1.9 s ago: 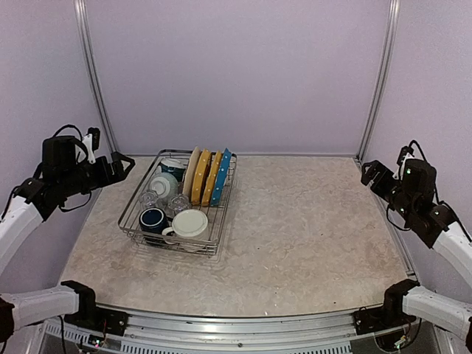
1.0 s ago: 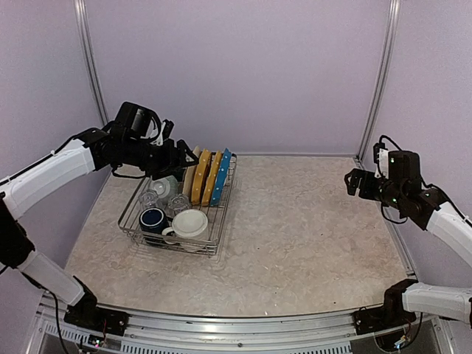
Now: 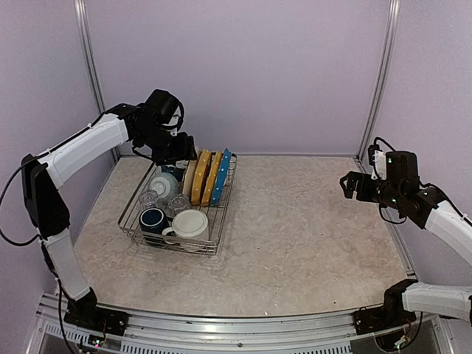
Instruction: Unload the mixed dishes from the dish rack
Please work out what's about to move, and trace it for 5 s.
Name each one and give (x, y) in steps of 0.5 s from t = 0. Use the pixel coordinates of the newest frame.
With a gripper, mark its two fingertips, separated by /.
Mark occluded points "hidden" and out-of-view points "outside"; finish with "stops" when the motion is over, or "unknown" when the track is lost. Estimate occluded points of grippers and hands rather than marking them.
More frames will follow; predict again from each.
cream plate with bird pattern: (191, 174) (191, 174) (191, 174) (191, 174) (191, 173) (192, 170) (176, 159) (194, 157) (233, 146) (252, 158) (261, 165)
robot's left gripper: (177, 162)/(197, 159) (181, 159)/(192, 156) (190, 159)/(197, 158) (197, 161)/(199, 160) (196, 155)/(198, 155) (197, 153)/(198, 153) (180, 138)/(182, 137) (200, 143)/(202, 143) (243, 158)/(244, 160) (268, 177)/(269, 179) (274, 187)/(274, 189)
robot's right gripper: (341, 181)/(366, 185) (340, 183)/(366, 186) (340, 180)/(366, 185) (340, 180)/(365, 185) (339, 181)/(365, 185) (338, 181)/(364, 185) (337, 181)/(363, 186) (328, 182)/(353, 186) (302, 154)/(322, 164) (295, 136)/(312, 148) (274, 156)/(289, 164)

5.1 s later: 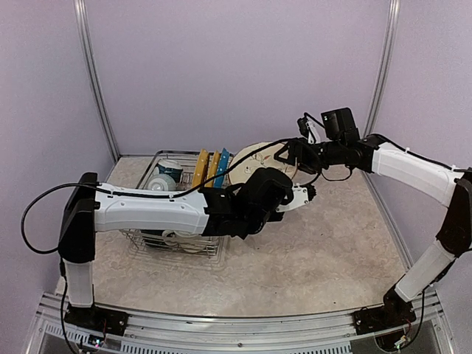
cream plate with bird pattern: (263, 167) (263, 167) (300, 176) (335, 192) (338, 210) (339, 211) stops
robot's left gripper: (275, 187)/(276, 189) (277, 180)/(280, 192) (239, 143)/(265, 175) (153, 104)/(176, 98) (144, 141)/(164, 130) (148, 146)/(168, 136) (164, 164)/(182, 152) (182, 159)/(200, 151) (196, 161)/(206, 156) (203, 164)/(208, 161) (205, 161)/(207, 160)
robot's right gripper: (276, 157)/(288, 163) (283, 159)/(284, 160) (318, 166)/(319, 167) (355, 188)/(356, 189) (357, 206)/(358, 207) (356, 209)/(364, 214) (362, 197)/(378, 204) (352, 191)/(370, 196) (354, 189)/(372, 194) (353, 189)/(370, 194) (352, 194)/(369, 199)

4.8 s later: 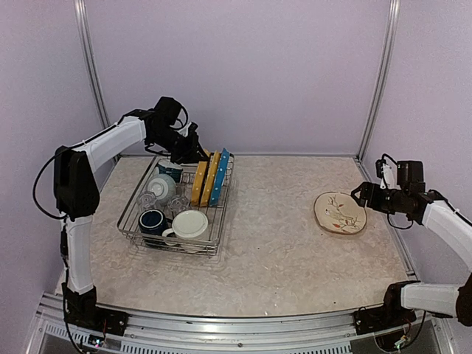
yellow polka-dot plate: (200, 177) (199, 176) (199, 170) (193, 155) (201, 143) (223, 148) (252, 169) (271, 193) (272, 203) (276, 206) (280, 208)
robot's left gripper: (206, 162)/(208, 160) (204, 159)/(206, 158) (203, 150)/(205, 148) (199, 134)/(200, 133) (204, 120)/(205, 119) (234, 129)/(235, 128) (271, 151)/(273, 151) (290, 193)/(291, 194) (296, 208)/(298, 209) (296, 215)/(298, 217) (287, 216)/(298, 228)
robot's right gripper: (352, 194)/(369, 199) (351, 194)/(368, 200) (347, 194)/(364, 199) (341, 191)/(358, 196) (317, 176)/(334, 185) (302, 149)/(315, 166) (305, 149)/(319, 169) (303, 154)/(317, 173) (292, 187)/(302, 202) (292, 199)/(294, 206) (294, 203)/(296, 208)

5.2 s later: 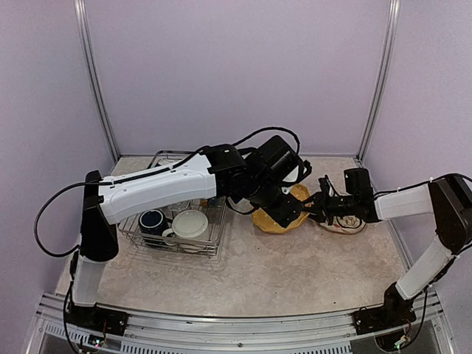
yellow polka-dot plate: (281, 209) (338, 185) (347, 203) (344, 210) (345, 213) (346, 214) (343, 212) stops
robot's left gripper: (277, 199)/(297, 217) (200, 131)/(228, 134) (165, 135)/(190, 133) (168, 137)/(192, 134) (169, 138)/(193, 134) (170, 138)/(194, 135) (172, 141)/(195, 137) (179, 151)/(202, 146) (187, 164)/(210, 155) (198, 171)/(214, 160) (209, 169)/(219, 163)
robot's right gripper: (298, 206)/(300, 210) (351, 189)/(353, 193) (359, 206)/(361, 211) (358, 212)/(360, 216) (359, 215)/(369, 227) (367, 214)/(374, 220) (365, 216)/(367, 217) (362, 201)/(375, 211) (337, 200)/(352, 207) stops

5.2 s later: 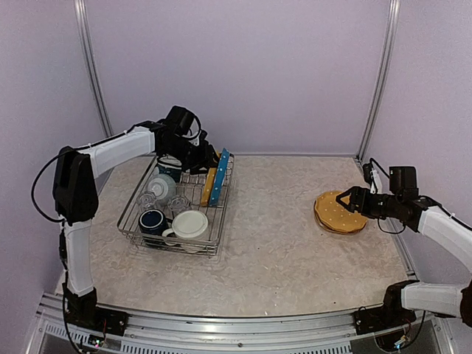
yellow polka-dot plate: (210, 178) (208, 178) (205, 178) (205, 178) (204, 178) (204, 178) (207, 168) (214, 149) (220, 130) (248, 130) (279, 145)
robot's left gripper: (212, 171)/(222, 166) (206, 168)/(215, 165) (206, 167)/(212, 165) (206, 169)/(214, 167) (206, 168)/(212, 167) (206, 167)/(212, 166) (205, 162)/(211, 161) (199, 151)/(204, 150) (197, 122)/(203, 122) (256, 126)/(261, 131) (296, 171)/(298, 178)
robot's right gripper: (337, 198)/(351, 204) (337, 198)/(352, 204) (336, 199)/(350, 204) (334, 201)/(349, 206) (332, 201)/(347, 206) (332, 201)/(347, 206) (332, 199)/(346, 204) (332, 199)/(346, 204) (327, 196)/(342, 202) (324, 176)/(340, 186) (335, 148)/(347, 162)

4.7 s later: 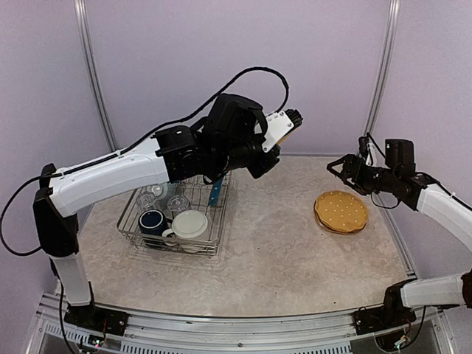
yellow polka-dot plate: (265, 136) (286, 150) (303, 166) (306, 174) (313, 183) (343, 184) (347, 203) (345, 204) (346, 206) stops
robot's left gripper: (273, 142)/(278, 148) (299, 173)/(301, 180) (306, 179)/(307, 186) (310, 191)/(310, 198) (299, 179)/(306, 207) (254, 139)/(281, 164) (159, 119)/(176, 106) (158, 141)/(171, 125) (160, 143)/(172, 127) stops
robot's right gripper: (329, 166)/(343, 178) (335, 147)/(346, 162) (324, 159)/(331, 175) (322, 177)/(323, 181) (324, 181)/(325, 186) (358, 185)/(359, 189) (363, 206)/(365, 209) (360, 204)/(361, 208) (359, 202)/(362, 208) (360, 204)/(368, 214) (364, 199)/(375, 209)

